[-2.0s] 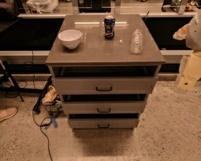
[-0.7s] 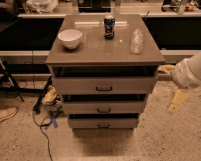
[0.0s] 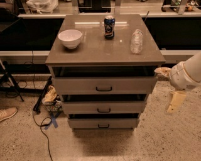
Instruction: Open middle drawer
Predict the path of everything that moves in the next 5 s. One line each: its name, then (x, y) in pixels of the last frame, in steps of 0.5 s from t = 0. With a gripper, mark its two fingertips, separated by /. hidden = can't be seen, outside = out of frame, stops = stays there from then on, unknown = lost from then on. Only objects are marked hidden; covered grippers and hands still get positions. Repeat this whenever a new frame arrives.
robot gripper: (155, 71)/(168, 113) (149, 83)/(161, 124) (140, 97)/(151, 134) (135, 102)/(142, 136) (133, 106)/(140, 139) (128, 105)/(135, 135) (126, 101)/(131, 131) (125, 97)/(128, 125) (123, 95)/(124, 120) (123, 97)/(123, 116) (123, 100)/(123, 111)

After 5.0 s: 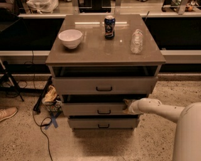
robot gripper: (123, 100)/(123, 111) (124, 101)/(123, 112) (124, 102)/(123, 113) (124, 102)/(123, 113) (124, 102)/(123, 113) (124, 102)/(123, 113) (124, 102)/(123, 113) (124, 100)/(124, 114) (125, 97)/(125, 119) (126, 94)/(126, 123) (123, 94)/(125, 122)

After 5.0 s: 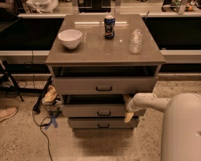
robot gripper: (123, 94)/(125, 122) (123, 98)/(124, 118) (125, 103)/(125, 117) (126, 107)/(126, 117) (126, 107)/(126, 117) (126, 107)/(126, 117) (126, 107)/(126, 117) (127, 103)/(127, 124) (128, 99)/(129, 128) (129, 101)/(130, 129) (129, 105)/(129, 125)

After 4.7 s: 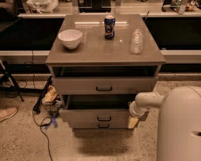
gray drawer with black handle: (104, 109) (104, 110) (104, 112) (104, 114) (104, 116) (104, 117) stops
robot gripper: (128, 102)/(129, 128) (129, 107)/(129, 123) (130, 112)/(130, 124) (131, 116)/(131, 127) (133, 120)/(132, 130) (133, 122)/(133, 133) (133, 124)/(133, 135) (134, 124)/(133, 135) (134, 124)/(133, 135) (134, 123)/(134, 137) (136, 117)/(136, 144)

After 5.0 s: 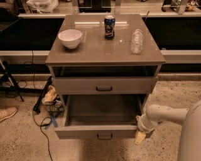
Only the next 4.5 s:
robot gripper: (136, 117)/(136, 144) (134, 121)/(135, 141) (134, 123)/(134, 139) (134, 124)/(134, 139) (134, 126)/(134, 140) (135, 129)/(135, 143) (135, 129)/(135, 142) (135, 128)/(136, 145) (137, 125)/(139, 151) (139, 124)/(141, 156)

